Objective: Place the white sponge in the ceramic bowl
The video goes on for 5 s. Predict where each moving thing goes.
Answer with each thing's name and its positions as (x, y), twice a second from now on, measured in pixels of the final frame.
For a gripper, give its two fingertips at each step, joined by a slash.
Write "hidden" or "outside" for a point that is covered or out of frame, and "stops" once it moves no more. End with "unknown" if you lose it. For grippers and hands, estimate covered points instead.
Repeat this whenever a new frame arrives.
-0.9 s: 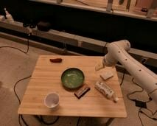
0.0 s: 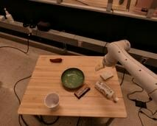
robot's right gripper: (113, 69)/(98, 72) (113, 69)/(98, 72) (112, 70)/(98, 72) (112, 70)/(98, 72) (112, 70)/(98, 72) (115, 70)/(100, 70) (115, 75)/(100, 71) (116, 77)/(101, 73) (117, 79)/(102, 75) (118, 80)/(104, 76) (118, 79)/(104, 75)

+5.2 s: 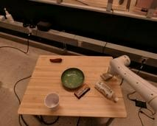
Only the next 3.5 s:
white sponge: (107, 75) (106, 76) (106, 76) (103, 72) (96, 69) (82, 68) (75, 71) (72, 74)
robot's right gripper: (117, 78)/(106, 76) (111, 77)/(108, 76) (109, 76)/(107, 76) (107, 72)/(105, 71) (98, 68)/(96, 68) (84, 68)/(82, 68) (78, 72)/(74, 73) (79, 71)/(69, 77)

